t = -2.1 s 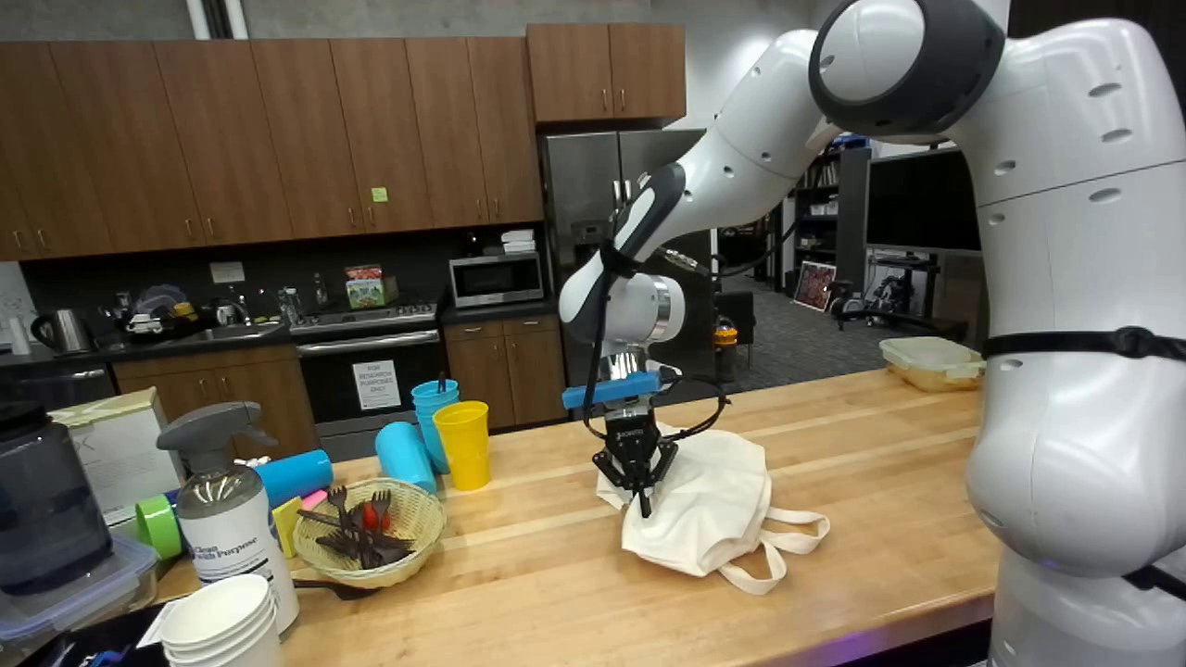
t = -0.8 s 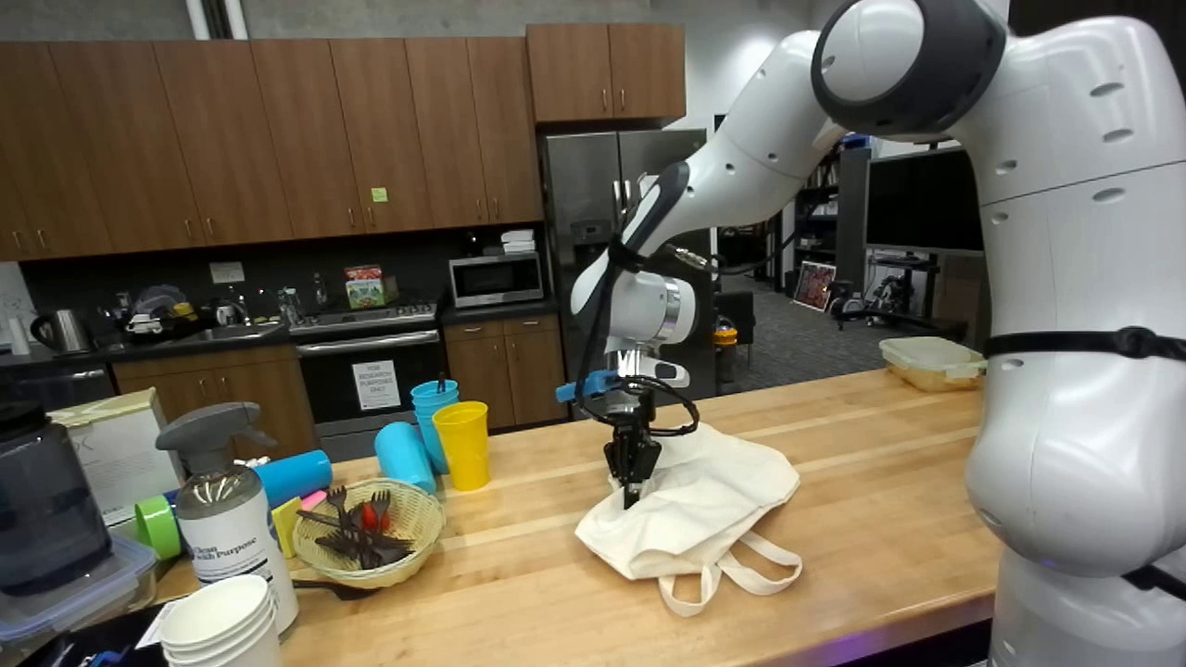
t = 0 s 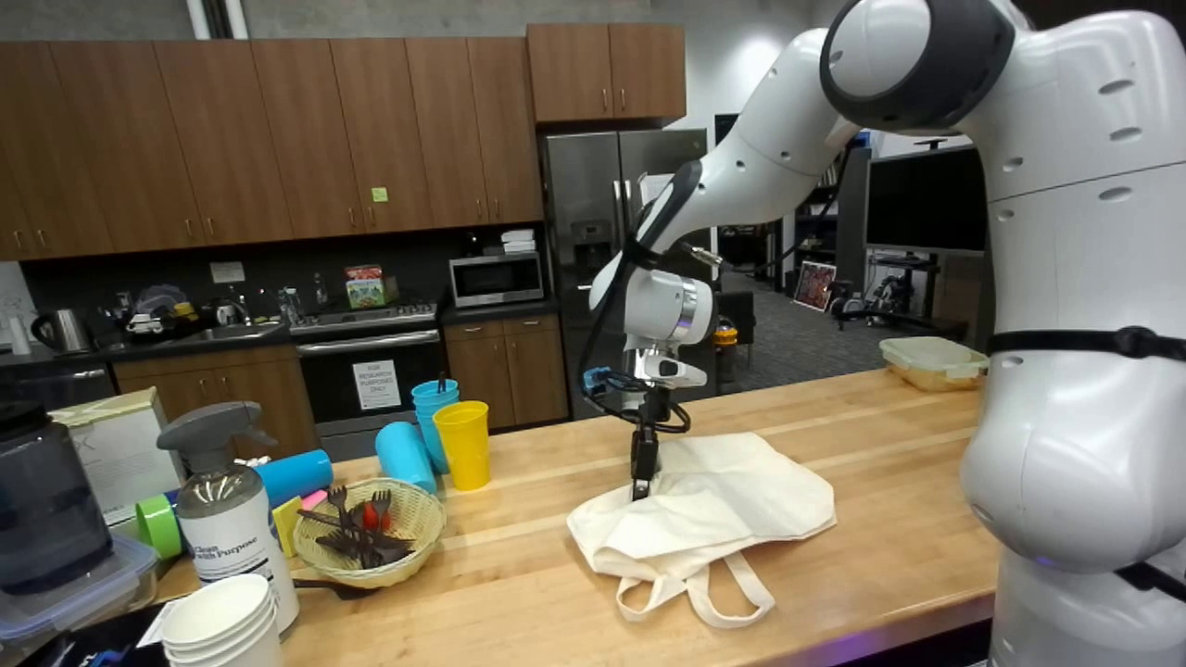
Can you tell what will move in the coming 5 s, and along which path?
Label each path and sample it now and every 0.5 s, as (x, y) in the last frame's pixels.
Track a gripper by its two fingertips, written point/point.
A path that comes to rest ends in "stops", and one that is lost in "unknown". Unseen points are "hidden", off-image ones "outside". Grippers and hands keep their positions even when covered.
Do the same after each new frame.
cream canvas tote bag: (700, 508) (714, 515) (725, 519) (736, 524) (745, 528) (748, 528) (751, 528) (749, 528) (730, 532) stops
gripper: (639, 510)/(638, 510) (651, 512)/(651, 512) (665, 516)/(665, 517) (671, 519)/(671, 519) (674, 519)/(674, 520) (675, 520)/(676, 520) (677, 520)/(677, 520) (676, 520)/(676, 520) (659, 522)/(659, 522) stops

